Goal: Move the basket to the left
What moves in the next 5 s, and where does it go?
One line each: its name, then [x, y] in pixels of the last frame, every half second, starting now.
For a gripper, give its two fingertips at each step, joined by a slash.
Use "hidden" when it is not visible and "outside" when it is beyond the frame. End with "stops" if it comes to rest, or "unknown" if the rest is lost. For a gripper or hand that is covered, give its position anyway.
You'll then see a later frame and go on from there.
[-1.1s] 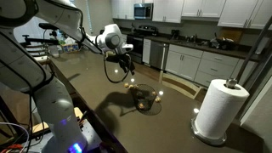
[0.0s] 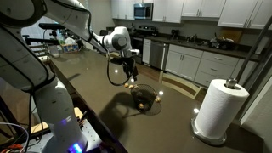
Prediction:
black wire mesh basket: [143, 97] [143, 97] [141, 97] [137, 97] [136, 96] [137, 90] [135, 85] [131, 82] [128, 81] [123, 82] [116, 83]
gripper: [135, 81]/[129, 78] [135, 88]/[129, 85] [132, 92]/[127, 89] [130, 93]/[128, 92] [131, 93]/[130, 92] [134, 86]/[133, 86] [130, 81]/[129, 81] [125, 79]/[125, 79] [121, 78]/[121, 78] [116, 80]/[115, 80] [108, 79]/[107, 79]

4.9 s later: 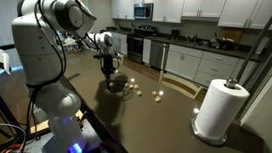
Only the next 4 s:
black wire mesh basket: [116, 82] [110, 84] [108, 86] [110, 86] [111, 86] stops
gripper: [109, 79]/[108, 79] [103, 81]/[102, 81] [99, 83]/[98, 83] [100, 83]/[100, 83] [103, 82]/[101, 82] [106, 81]/[99, 81] [110, 79]/[99, 79] [110, 76]/[99, 75] [116, 71]/[106, 71]

